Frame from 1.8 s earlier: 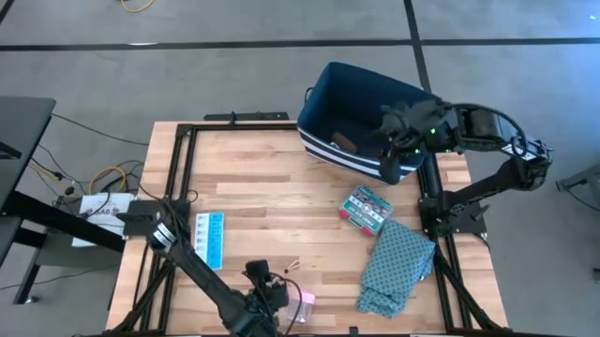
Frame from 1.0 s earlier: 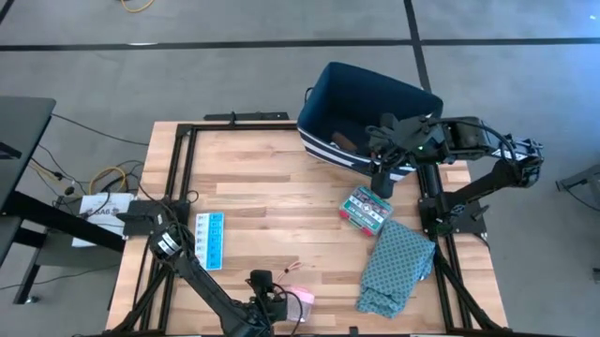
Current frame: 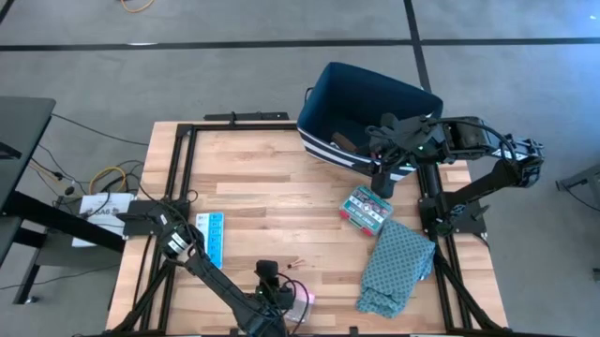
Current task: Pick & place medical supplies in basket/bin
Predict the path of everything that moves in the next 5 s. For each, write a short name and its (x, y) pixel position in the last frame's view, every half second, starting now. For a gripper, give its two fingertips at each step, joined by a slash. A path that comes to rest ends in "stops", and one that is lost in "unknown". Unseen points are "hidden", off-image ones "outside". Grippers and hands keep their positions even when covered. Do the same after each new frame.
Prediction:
clear jar with pink lid: (299, 303) (300, 256) (332, 208) (355, 124) (336, 118) stops
robot's left gripper: (277, 277)/(277, 278) (297, 261)/(298, 262) (314, 166)/(315, 167) (352, 92)/(352, 92) (340, 98)/(340, 99) (340, 108)/(342, 114) (342, 84)/(346, 95) (317, 107)/(321, 119) (286, 99)/(290, 111) (262, 86)/(268, 98) (250, 81)/(258, 92)
robot's right gripper: (352, 166)/(355, 153) (356, 170)/(358, 157) (368, 198)/(369, 185) (389, 206)/(393, 192) (388, 215)/(392, 202) (387, 217)/(393, 205) (387, 221)/(393, 210) (361, 225)/(367, 214) (353, 223)/(360, 213) (347, 238)/(353, 228) (348, 231)/(354, 221)

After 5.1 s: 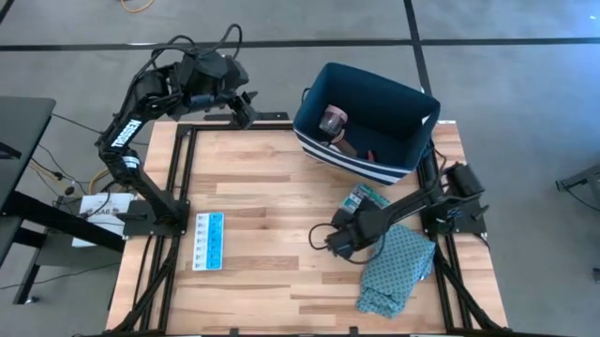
teal box with red latches: (365, 208) (368, 204) (359, 207) (344, 187) (359, 137) (384, 110) (371, 115) (364, 116) (372, 107) (368, 119) (365, 141)
robot's left gripper: (248, 81)/(256, 92) (246, 81)/(254, 91) (245, 81)/(253, 91) (242, 84)/(250, 95) (229, 90)/(237, 101) (233, 95)/(241, 106) (233, 95)/(241, 106) (233, 95)/(241, 106) (233, 96)/(241, 106) (242, 109)/(249, 120) (246, 117)/(252, 128)
robot's right gripper: (347, 231)/(353, 221) (356, 228)/(360, 220) (362, 225)/(363, 224) (336, 226)/(336, 225) (354, 136)/(354, 136) (363, 115)/(364, 115) (348, 132)/(350, 129) (349, 130)/(352, 126) (360, 120)/(367, 111) (348, 130)/(355, 124) (345, 118)/(351, 111)

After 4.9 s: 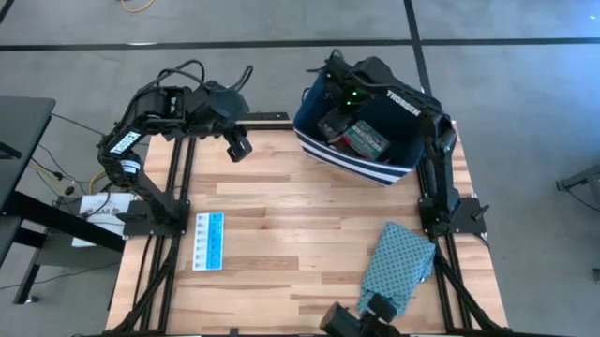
blue and white pill organizer: (208, 242) (208, 242) (208, 242) (213, 239) (218, 235) (226, 234) (233, 235) (241, 235) stops
robot's left gripper: (245, 116)/(252, 127) (248, 125)/(255, 136) (235, 183)/(242, 193) (200, 223)/(201, 223) (215, 236)/(215, 236) (270, 227)/(270, 227) (254, 215)/(254, 215) (227, 224)/(227, 225) (225, 227)/(231, 233) (220, 229)/(225, 235) (217, 227)/(224, 233)
robot's right gripper: (340, 120)/(346, 114) (347, 118)/(353, 111) (366, 139)/(369, 130) (368, 186)/(366, 175) (351, 189)/(349, 178) (334, 183)/(333, 173) (327, 176)/(327, 170) (324, 161)/(324, 160) (289, 191)/(289, 191) (278, 203)/(278, 203) (297, 177)/(297, 177)

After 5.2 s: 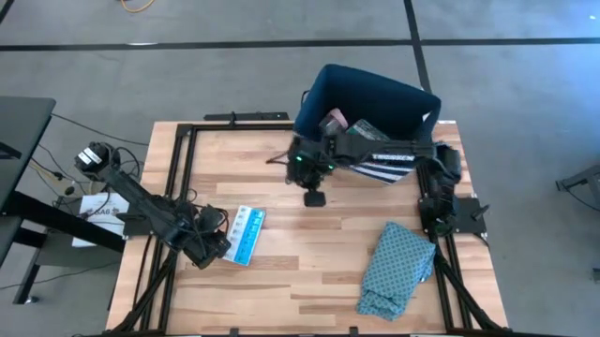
blue and white pill organizer: (243, 235) (243, 235) (243, 235) (243, 235) (244, 235) (246, 238) (247, 243) stops
robot's left gripper: (218, 226)/(224, 232) (223, 223)/(230, 228) (229, 225)/(236, 230) (227, 227)/(233, 234) (227, 229)/(233, 235) (227, 229)/(233, 234) (227, 229)/(233, 235) (231, 231)/(236, 237) (240, 239)/(245, 245) stops
robot's right gripper: (297, 182)/(297, 182) (284, 203)/(284, 203) (264, 223)/(264, 223) (245, 231)/(245, 231) (252, 230)/(252, 230) (255, 239)/(255, 239) (254, 247)/(254, 247) (259, 247)/(259, 247) (262, 248)/(262, 248) stops

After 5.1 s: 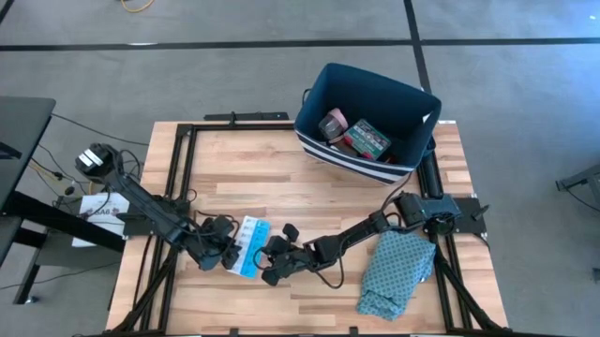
robot's left gripper: (237, 242)/(242, 248) (233, 238)/(238, 244) (228, 233)/(233, 239) (227, 231)/(232, 237) (232, 234)/(236, 239) (232, 235)/(237, 240) (233, 235)/(237, 240) (233, 235)/(237, 240) (231, 241)/(235, 246) (229, 247)/(233, 252) (226, 250)/(231, 257)

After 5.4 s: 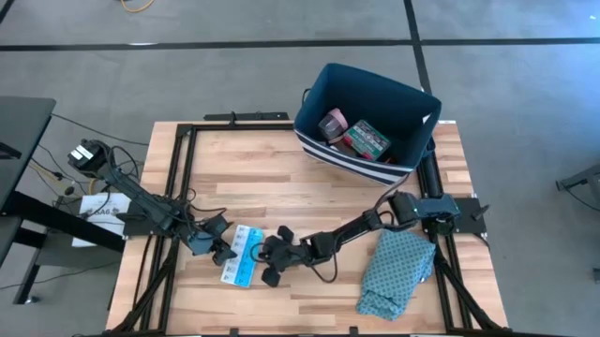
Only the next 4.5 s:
blue and white pill organizer: (242, 256) (242, 256) (244, 257) (246, 258) (248, 258) (248, 260) (251, 263) stops
robot's left gripper: (232, 248)/(237, 256) (230, 246)/(235, 254) (232, 245)/(237, 253) (235, 250)/(240, 258) (236, 252)/(241, 259) (239, 248)/(244, 255) (239, 248)/(245, 255) (239, 247)/(245, 255) (243, 250)/(248, 256) (246, 246)/(252, 251)
robot's right gripper: (262, 256)/(262, 256) (256, 254)/(256, 254) (251, 250)/(251, 250) (254, 251)/(254, 251) (260, 253)/(260, 253) (258, 256)/(258, 256) (259, 260)/(259, 260) (267, 260)/(267, 260) stops

